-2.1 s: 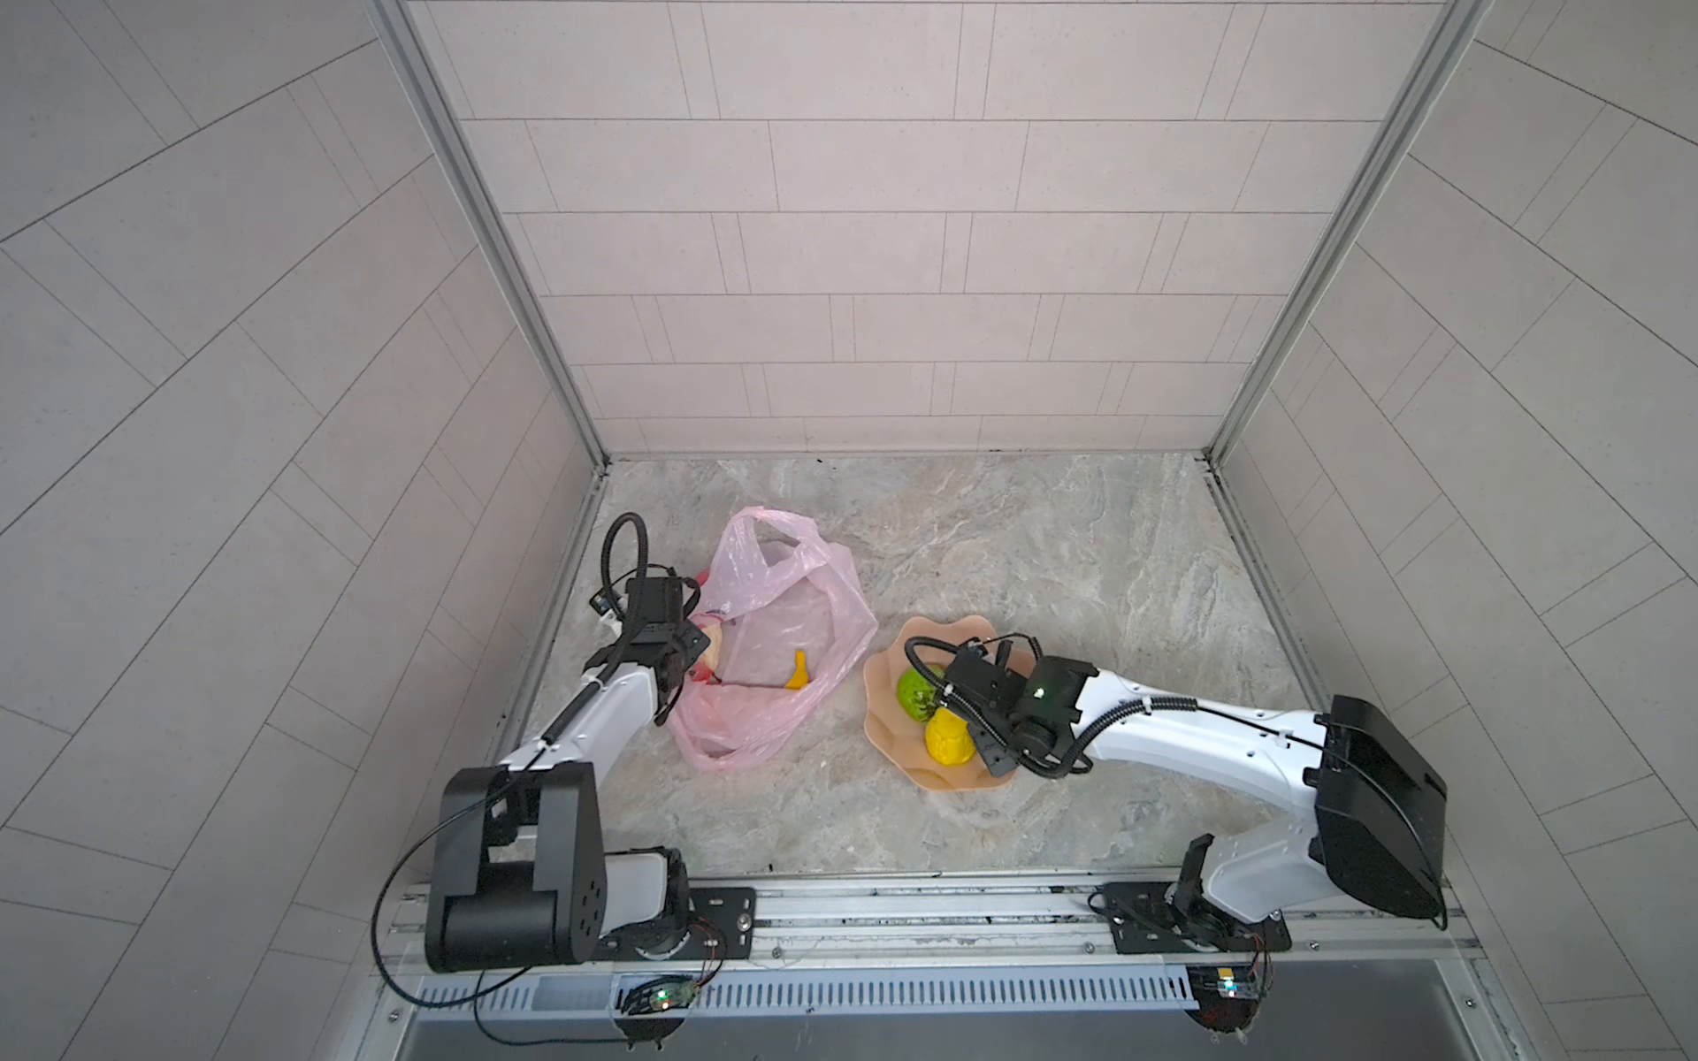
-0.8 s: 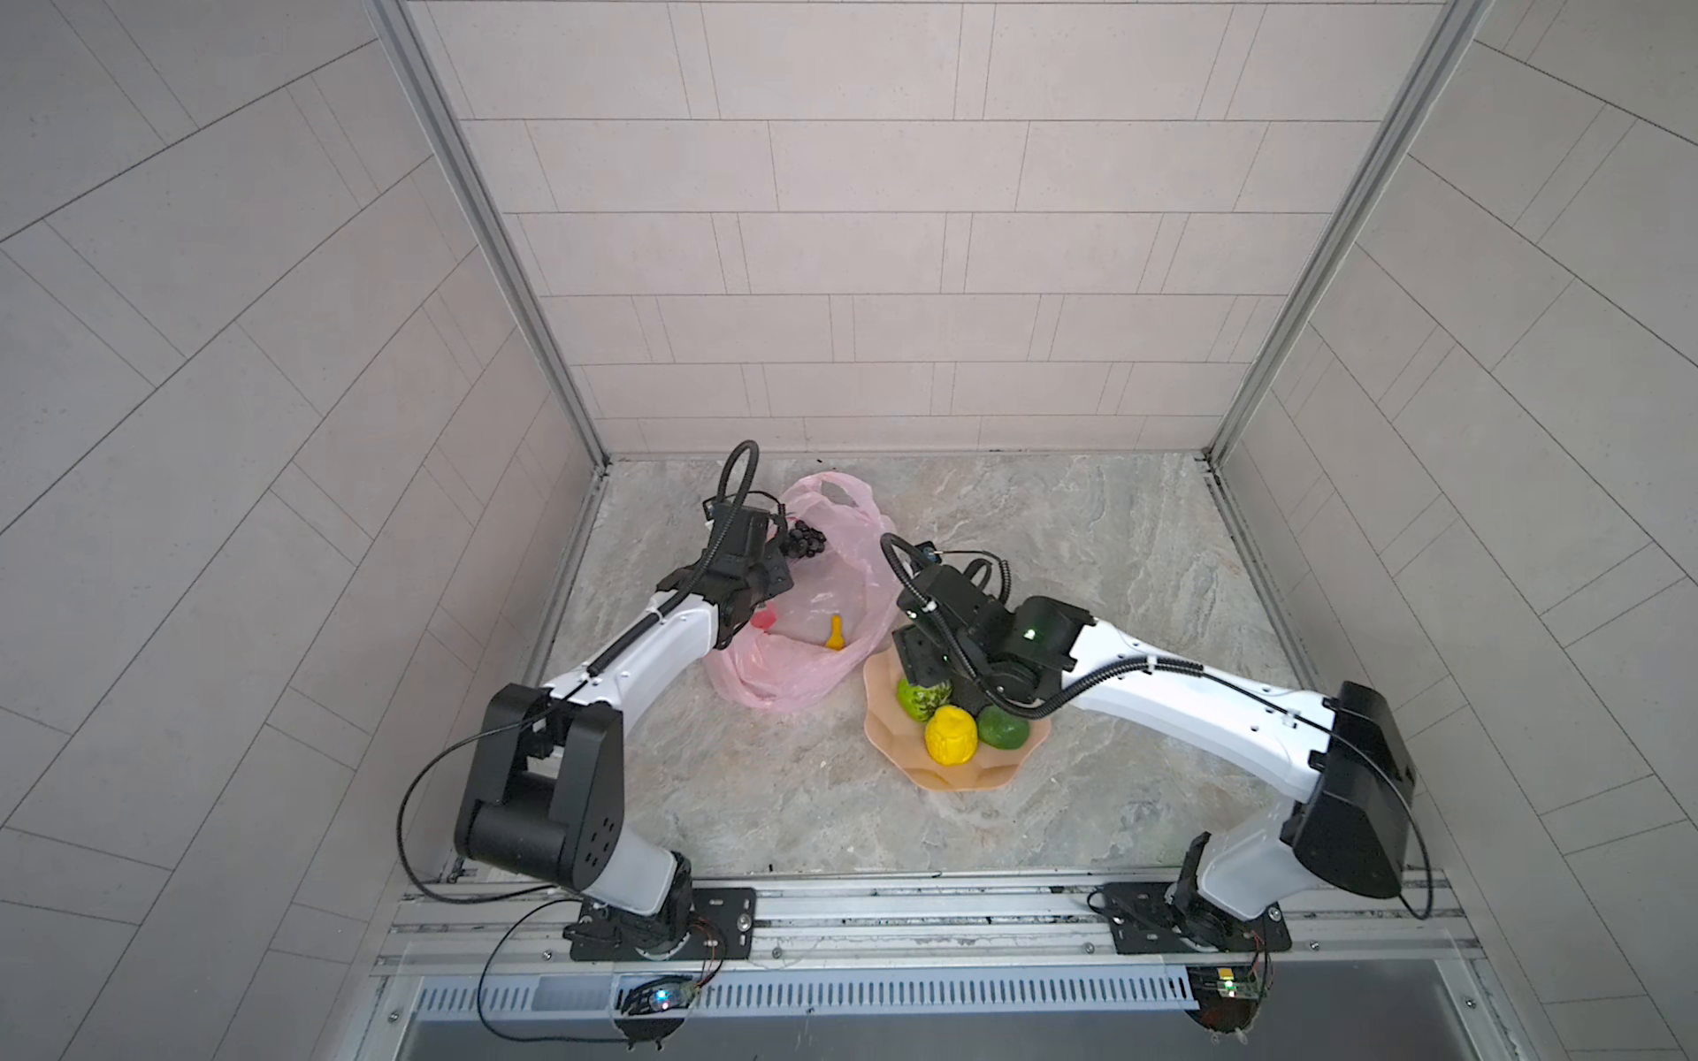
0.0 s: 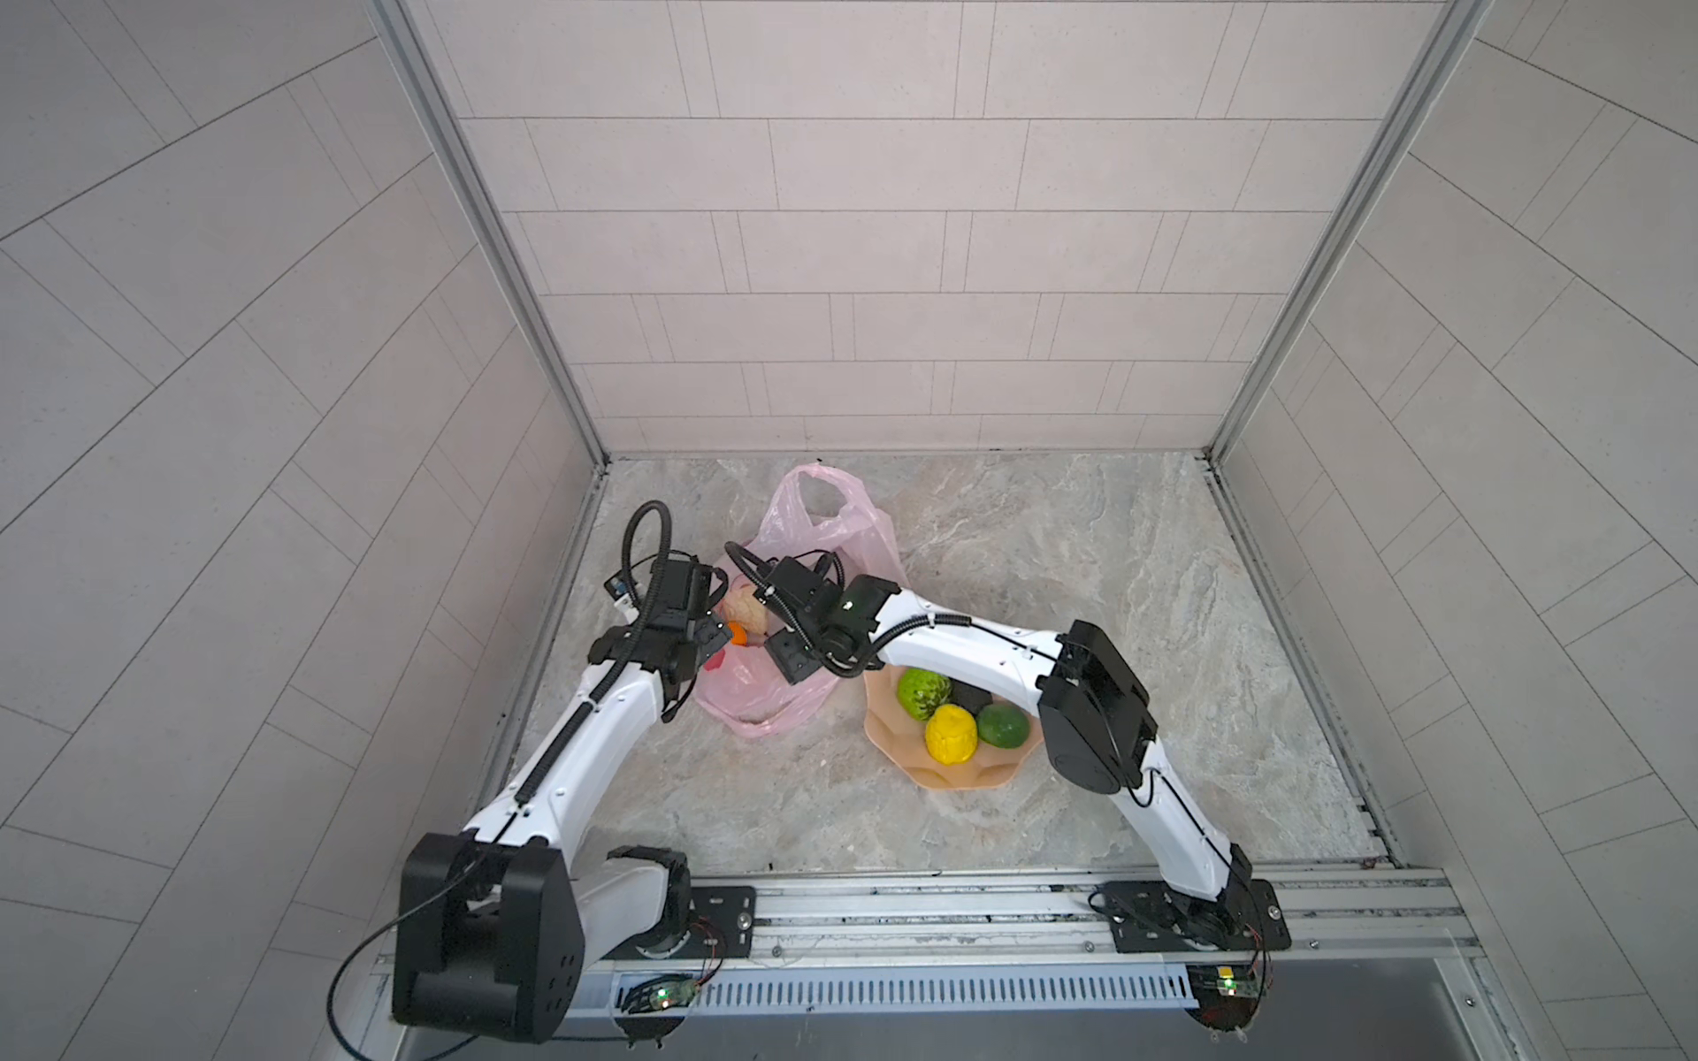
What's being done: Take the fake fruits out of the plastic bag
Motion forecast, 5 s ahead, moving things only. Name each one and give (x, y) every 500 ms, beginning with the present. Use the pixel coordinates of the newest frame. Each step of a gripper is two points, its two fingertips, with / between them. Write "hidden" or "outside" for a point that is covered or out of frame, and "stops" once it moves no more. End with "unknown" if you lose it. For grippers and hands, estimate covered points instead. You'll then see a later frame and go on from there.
beige fake fruit: (746, 610) (746, 615) (748, 613) hidden (748, 617) (739, 609) (739, 606) (740, 605) (743, 602) (782, 597) (857, 584)
left gripper: (711, 637)/(716, 645) (727, 666)/(735, 676) (742, 654)/(749, 664) (734, 662)/(739, 669) (715, 672)/(720, 678) stops
right gripper: (772, 660)/(785, 629) (772, 687)/(788, 658) (768, 692)/(784, 663) (773, 669)/(786, 639) (772, 630)/(779, 597) (745, 627)/(751, 593) (737, 624)/(745, 592) (734, 622)/(743, 592) (735, 618)/(748, 589) (774, 613)/(787, 584) (849, 599)/(862, 570)

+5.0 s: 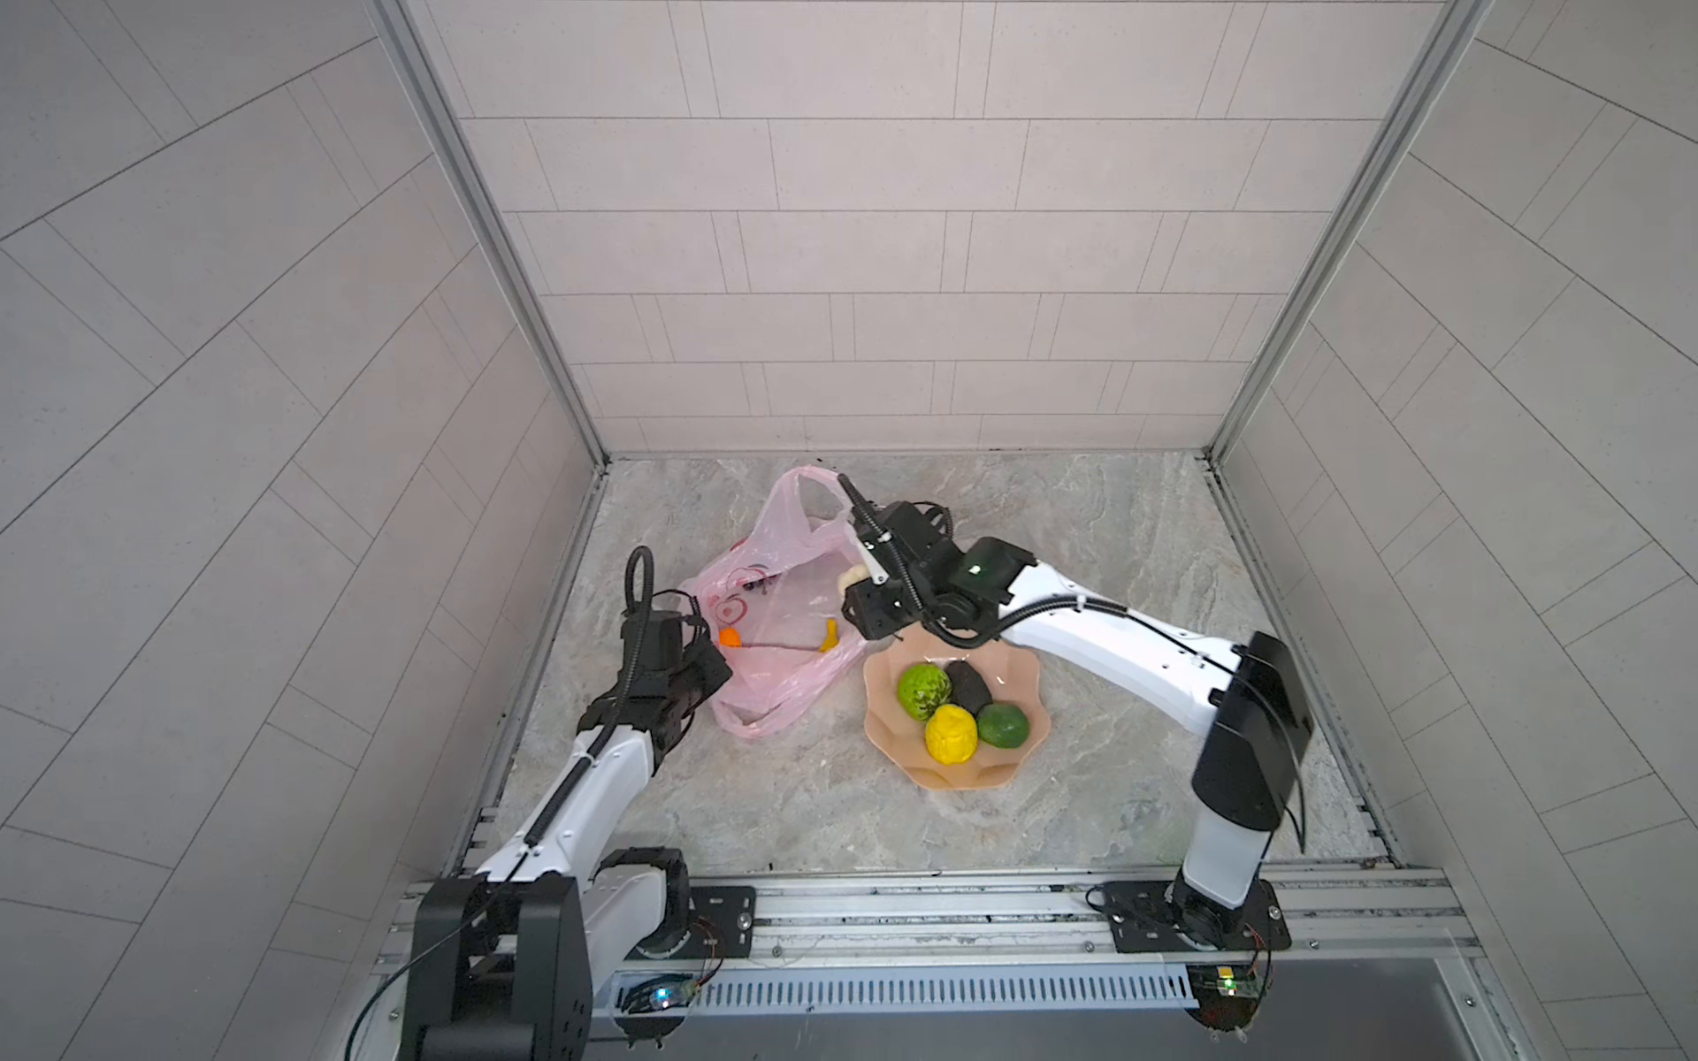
pink plastic bag: (791, 605) (793, 605) (793, 605) (793, 605) (793, 605) (792, 608) (788, 611) (788, 613) (785, 645) stops
beige fake fruit: (857, 584) (979, 594) (992, 629) (992, 645) (997, 662) (994, 665) (992, 663) hidden (992, 653) stops
right gripper: (849, 599)/(862, 570) (971, 610)/(987, 581) (982, 645)/(1003, 615) (982, 658)/(1006, 631) (973, 665)/(1002, 641) (923, 650)/(951, 627) (809, 644)/(833, 619) (769, 653)/(791, 626) (746, 703)/(767, 676) (738, 690)/(757, 663) (720, 666)/(735, 640)

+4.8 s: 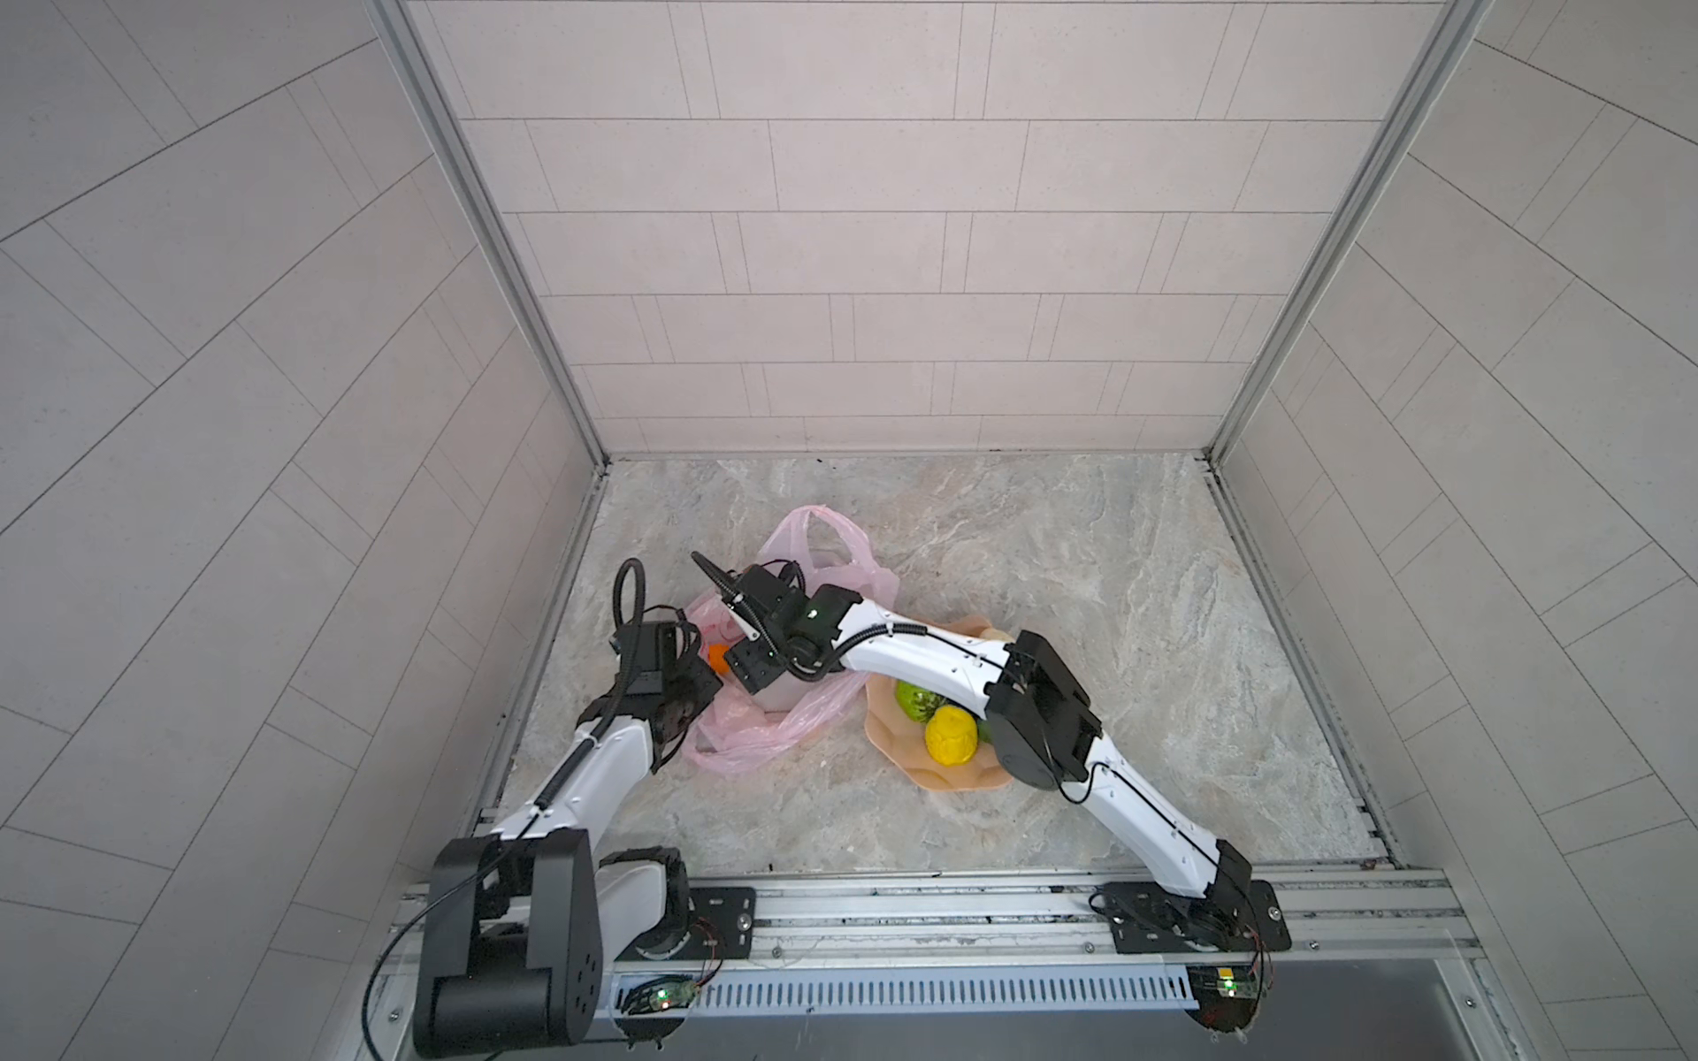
right gripper: (730, 671)/(746, 642) (706, 658)/(719, 637) (718, 658)/(731, 637) (730, 658)/(744, 637) (752, 654)/(765, 633) (830, 646)/(844, 625) (946, 638)/(962, 617) (938, 648)/(957, 630) (928, 653)/(949, 637) stops

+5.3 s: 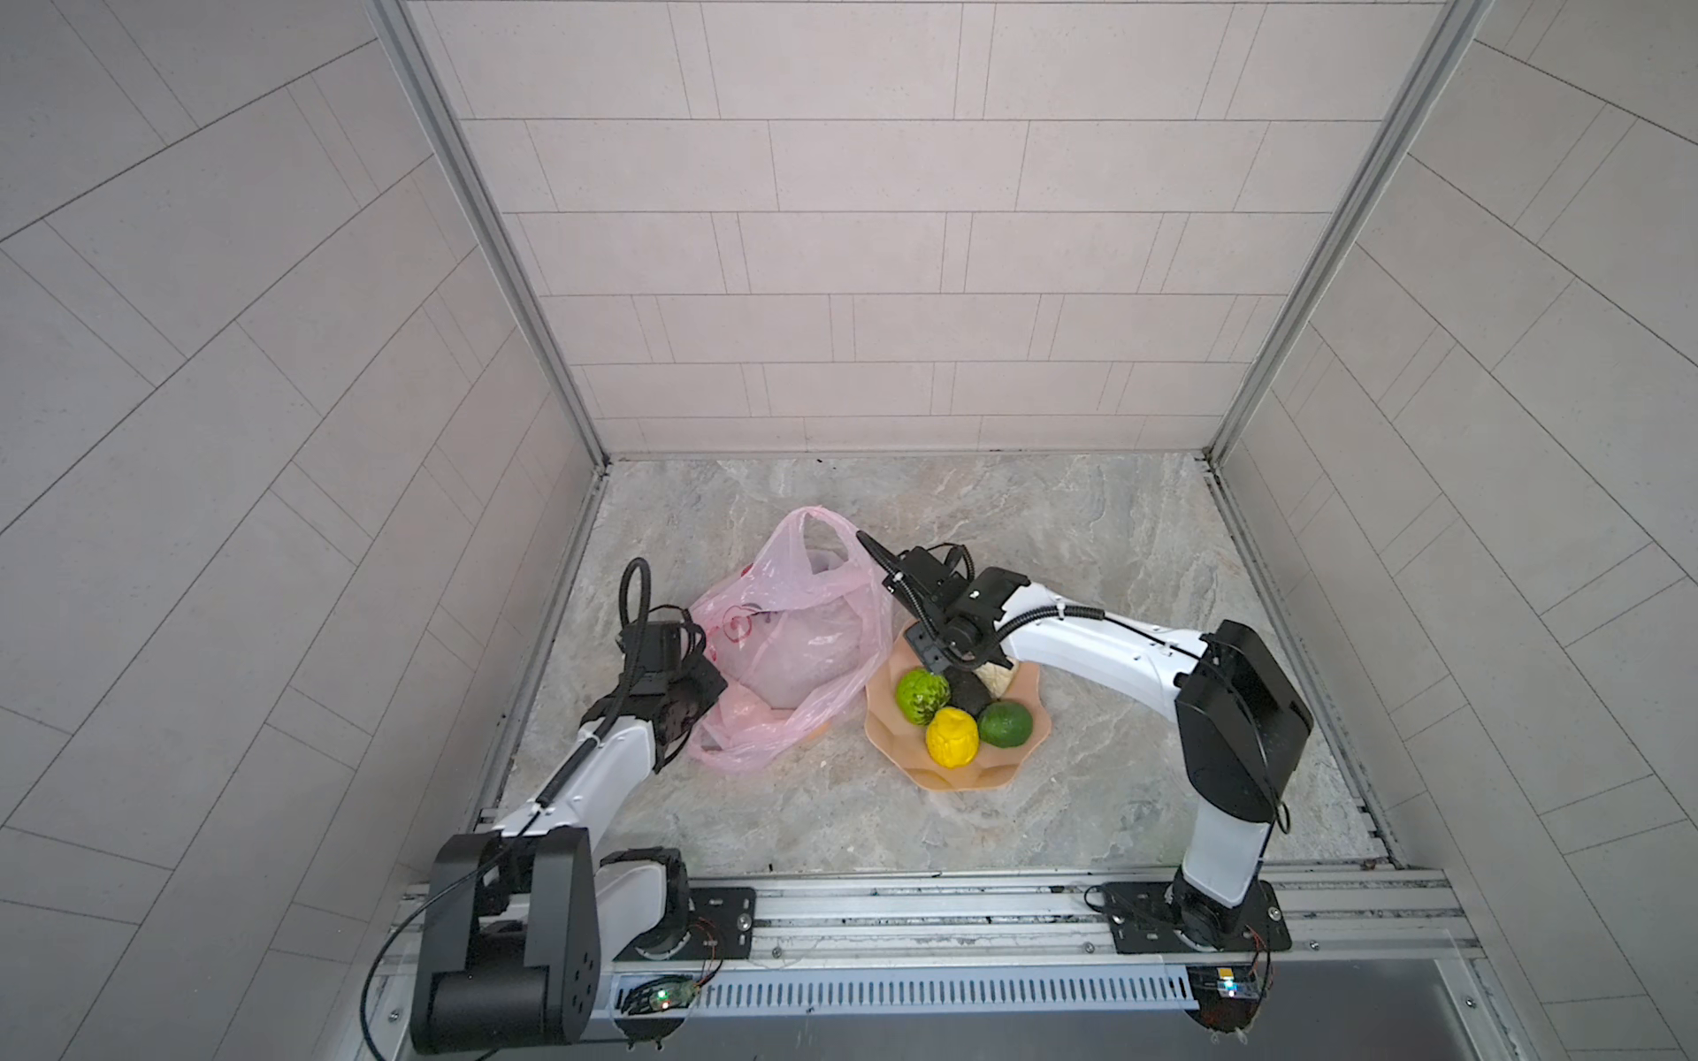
pink plastic bag: (791, 639) (793, 605) (793, 599) (795, 606) stops
left gripper: (711, 671)/(716, 676) (724, 597)/(730, 604) (723, 601)/(729, 607) (719, 629)/(725, 634) (720, 639)/(726, 644) (721, 649)/(727, 654) stops
right gripper: (923, 660)/(955, 637) (863, 632)/(887, 608) (807, 630)/(828, 605) (782, 640)/(803, 614) (775, 646)/(797, 620) (769, 653)/(791, 626) (765, 653)/(786, 627) (767, 651)/(784, 630) stops

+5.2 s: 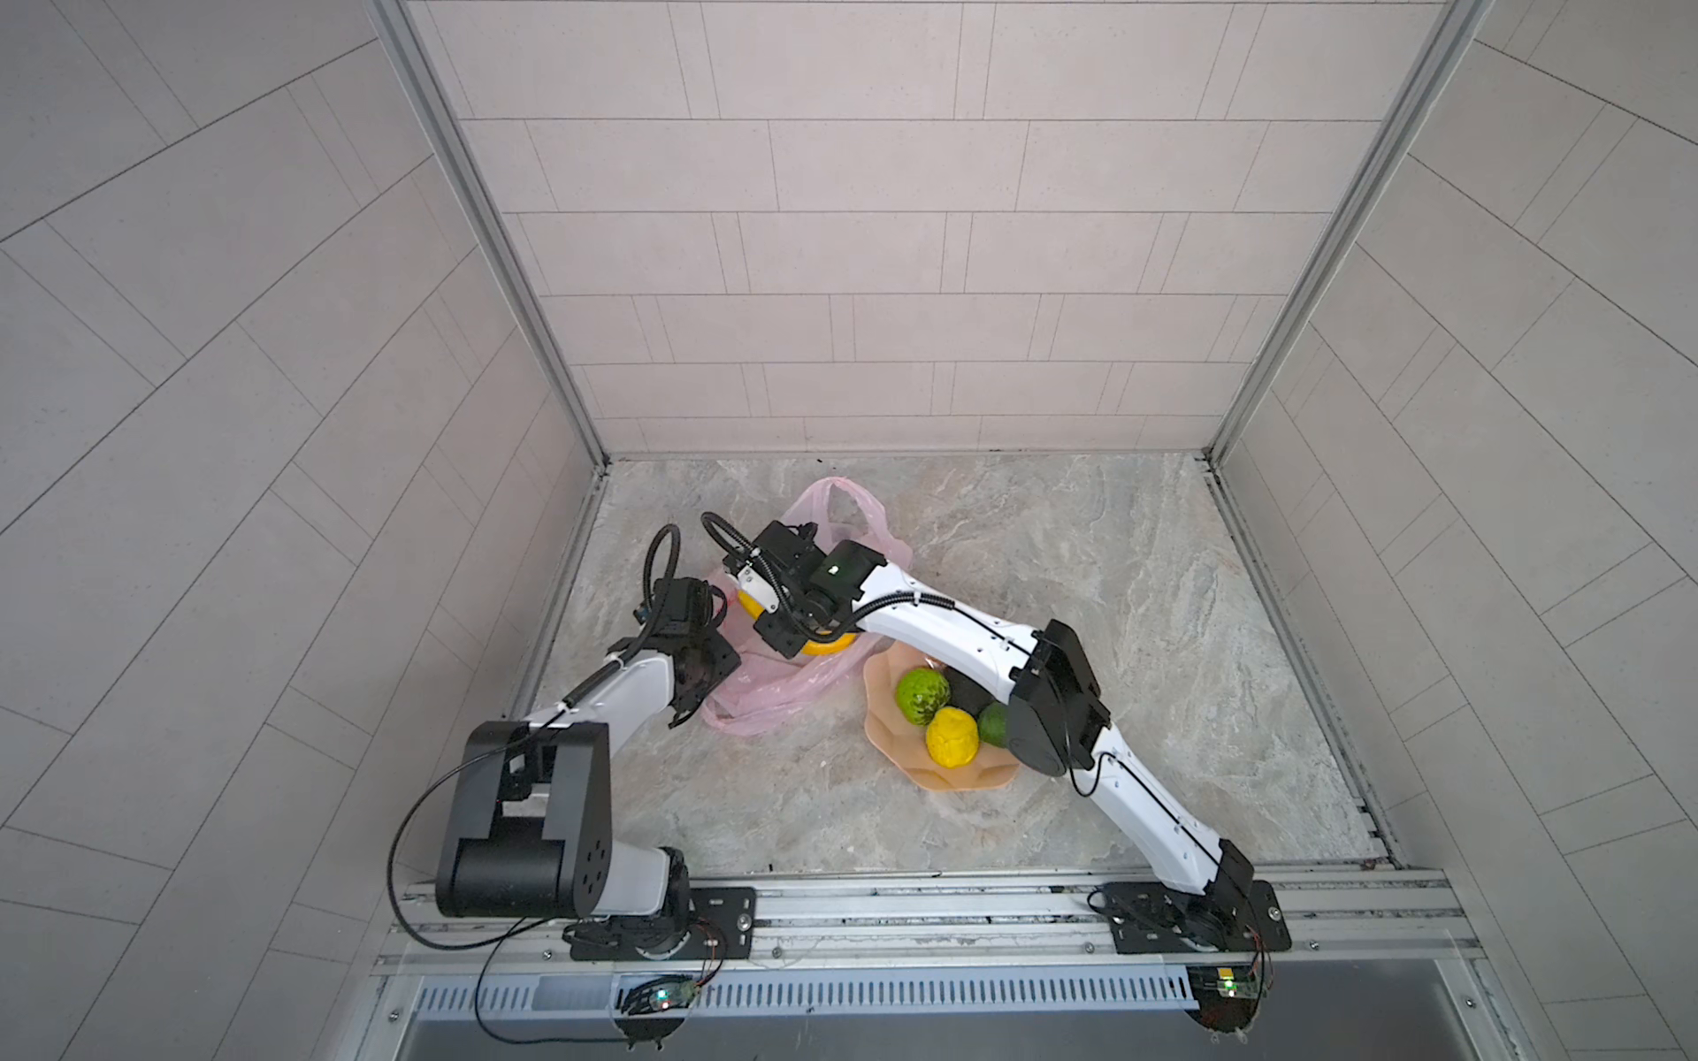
yellow fake banana: (791, 631) (825, 630) (860, 629) (900, 649) (917, 712) (929, 753) stops
right gripper: (772, 639)/(785, 623) (809, 639)/(822, 623) (846, 639)/(859, 623) (887, 660)/(901, 644) (907, 724)/(921, 708) (921, 766)/(934, 750) (921, 765)/(935, 747) (921, 770)/(940, 744) (903, 753)/(926, 724) (831, 688)/(852, 658) (781, 642)/(802, 616)

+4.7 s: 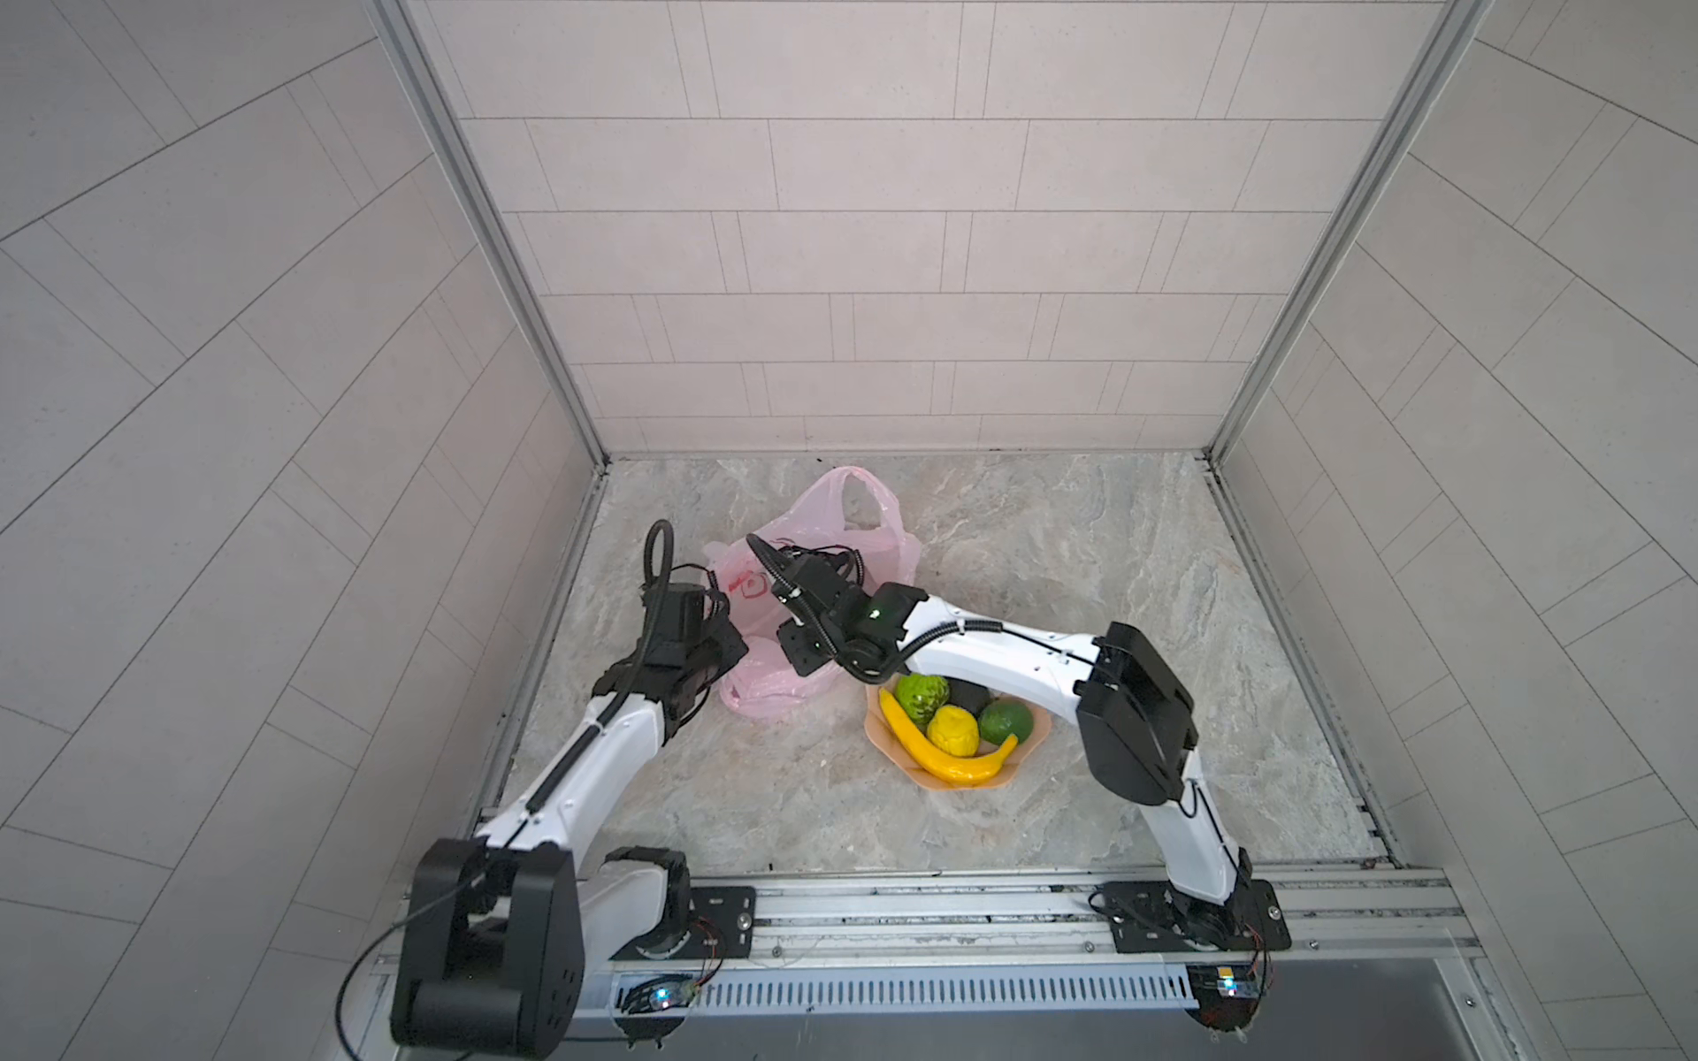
pink plastic bag: (809, 594) (803, 611) (796, 628) (793, 626) (791, 626) (782, 620) (762, 590) (735, 572) stops
dark fake grapes: hidden hidden hidden hidden hidden hidden (756, 577) (762, 571) (810, 584) (863, 624) (885, 656)
left gripper: (730, 639)/(735, 645) (728, 661)/(734, 666) (727, 683)/(732, 688) (732, 684)/(737, 690) (727, 684)/(733, 690) (718, 664)/(723, 669) (700, 625)/(705, 631) stops
right gripper: (791, 653)/(809, 623) (775, 636)/(796, 610) (760, 619)/(783, 598) (754, 611)/(775, 592) (758, 605)/(770, 594) (756, 589)/(766, 579) (754, 577)/(765, 567) (768, 562)/(779, 552) (819, 572)/(830, 562) (877, 620)/(887, 610) (901, 654)/(912, 643)

